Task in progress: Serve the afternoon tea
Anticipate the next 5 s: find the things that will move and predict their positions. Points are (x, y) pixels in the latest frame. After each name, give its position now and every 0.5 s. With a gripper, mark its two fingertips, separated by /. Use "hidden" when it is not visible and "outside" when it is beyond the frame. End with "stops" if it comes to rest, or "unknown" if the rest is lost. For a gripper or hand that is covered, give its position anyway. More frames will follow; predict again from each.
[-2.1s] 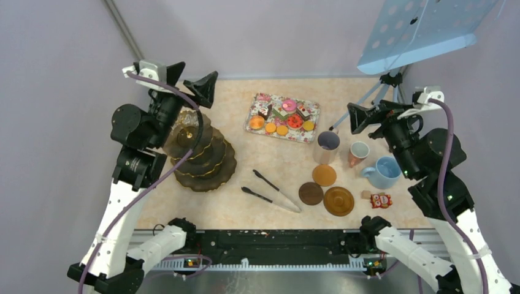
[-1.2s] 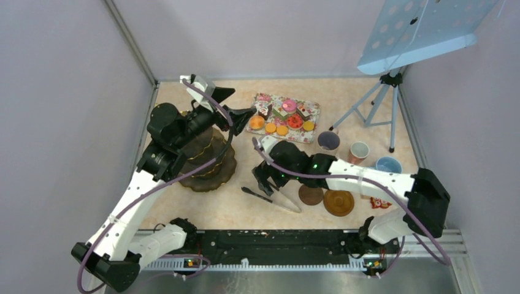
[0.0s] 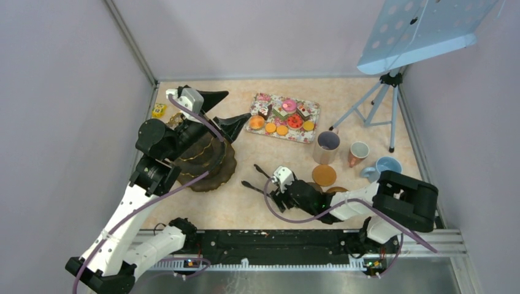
black-tipped tongs: (273, 188) (268, 178) (268, 177) (268, 177) (271, 175) (271, 175) (271, 175) (273, 172) (275, 160) (274, 145) (272, 132)
robot's right gripper: (272, 197)/(283, 185) (261, 185)/(277, 171) (260, 187)/(274, 173) (261, 185)/(273, 173) (266, 181)/(275, 173) (265, 185)/(281, 171) (262, 182)/(275, 170) (269, 178)/(277, 172) (271, 166)/(279, 162) (273, 141)/(282, 140) (268, 135)/(278, 136)

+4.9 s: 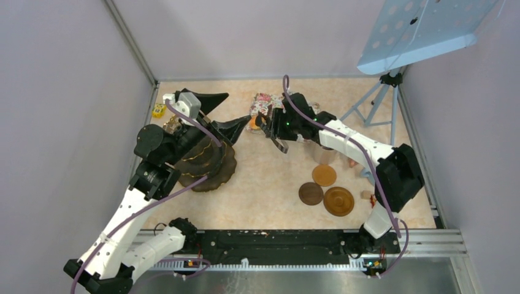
black-tipped tongs: (271, 132) (274, 125) (287, 119) (289, 119) (291, 119) (290, 121) (289, 122) (289, 124) (277, 129) (258, 134) (242, 137)
green cake slice: hidden hidden (280, 114) (280, 114) (280, 114) (279, 114) (277, 115) (276, 116) (257, 119) (231, 124) (216, 129)
robot's left gripper: (227, 94)/(249, 115) (228, 95)/(249, 117) (226, 96)/(248, 118) (225, 95)/(248, 117) (224, 95)/(247, 117) (224, 95)/(247, 116) (224, 95)/(247, 116) (224, 95)/(247, 116) (223, 94)/(246, 116) (178, 77)/(210, 85) (162, 84)/(196, 87)
robot's right gripper: (268, 135)/(278, 136) (270, 127)/(280, 128) (283, 123)/(294, 122) (286, 121)/(296, 118) (288, 123)/(297, 119) (289, 125)/(296, 122) (287, 125)/(293, 122) (284, 128)/(290, 125) (278, 134)/(284, 131) (254, 136)/(259, 133) (239, 144)/(244, 140)

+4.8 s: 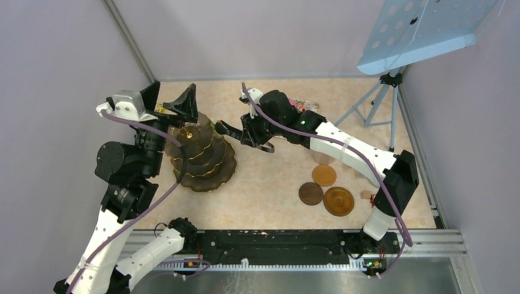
black-tipped tongs: (245, 136) (236, 140) (235, 140) (233, 140) (232, 140) (249, 143) (282, 129) (301, 121) (305, 118) stops
robot's left gripper: (160, 82)/(194, 84) (160, 90)/(194, 92) (158, 91)/(192, 93) (156, 91)/(190, 93) (158, 92)/(192, 94) (160, 93)/(194, 96) (162, 94)/(195, 97) (165, 93)/(199, 98) stops
robot's right gripper: (242, 141)/(247, 137) (232, 145)/(237, 141) (229, 144)/(234, 140) (226, 146)/(233, 140) (228, 146)/(236, 140) (247, 149)/(255, 142) (279, 133)/(288, 129) (305, 128)/(315, 124) (308, 123)/(318, 119) (306, 123)/(315, 120) (308, 123)/(312, 121)

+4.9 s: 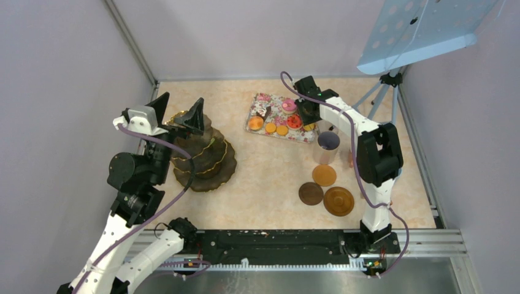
black-tipped tongs: (308, 116) (288, 131) (267, 147) (248, 160) (237, 162) (227, 163) (220, 164) (219, 165) (222, 165) (232, 165) (255, 161)
brown layered cake slice: hidden hidden hidden (221, 149) (210, 154) (201, 159) (195, 162) stops
robot's right gripper: (308, 123)/(312, 121) (305, 116)/(310, 114) (277, 143)/(282, 141) (247, 161)/(251, 158) (235, 167)/(238, 164) (222, 167)/(226, 164) (217, 165)/(220, 162) (214, 169)/(219, 164) (214, 170)/(220, 164) (224, 169)/(231, 163) (251, 166)/(258, 160)

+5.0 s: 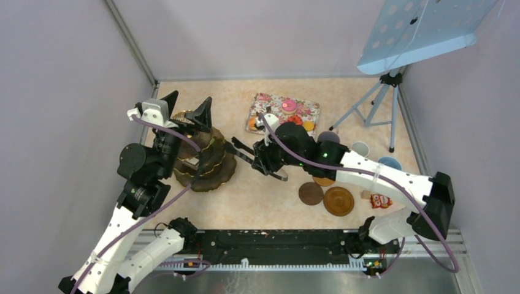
black-tipped tongs: (257, 159) (277, 131) (271, 123) (270, 123) (270, 126) (274, 131) (277, 137) (280, 140) (282, 142) (283, 143) (279, 139)
robot's left gripper: (178, 91)/(210, 97) (181, 91)/(212, 98) (181, 92)/(212, 98) (181, 92)/(212, 98) (182, 92)/(213, 98) (182, 92)/(213, 98) (183, 92)/(214, 99) (187, 92)/(217, 99) (187, 92)/(217, 99) (190, 91)/(220, 99) (193, 92)/(222, 99)
robot's right gripper: (253, 164)/(261, 157) (274, 135)/(283, 134) (268, 126)/(280, 127) (263, 122)/(276, 123) (262, 125)/(274, 124) (270, 142)/(282, 140) (273, 142)/(290, 138) (275, 147)/(292, 143) (275, 150)/(291, 147) (277, 145)/(288, 143) (277, 146)/(284, 144)

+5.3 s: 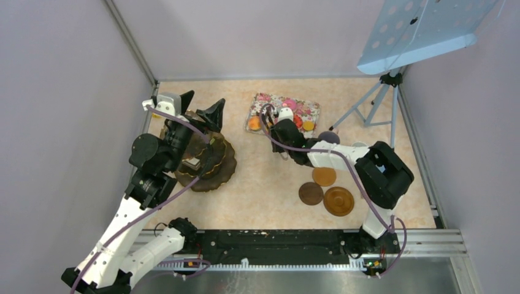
black-tipped tongs: (276, 136) (269, 123) (266, 120) (265, 121) (264, 118) (269, 115) (281, 113) (267, 142) (254, 159) (244, 159) (239, 158)
cream-topped chocolate cake slice: (264, 111) (264, 111) (264, 111) hidden hidden hidden (271, 99) (246, 131) (227, 151) (218, 151) (214, 151)
robot's right gripper: (273, 141)/(280, 140) (266, 129)/(276, 129) (262, 127)/(273, 128) (263, 132)/(274, 132) (260, 127)/(271, 127) (264, 126)/(272, 126) (280, 120)/(287, 119) (266, 153)/(271, 149) (253, 167)/(257, 162) (242, 168)/(247, 162) (238, 168)/(242, 162)

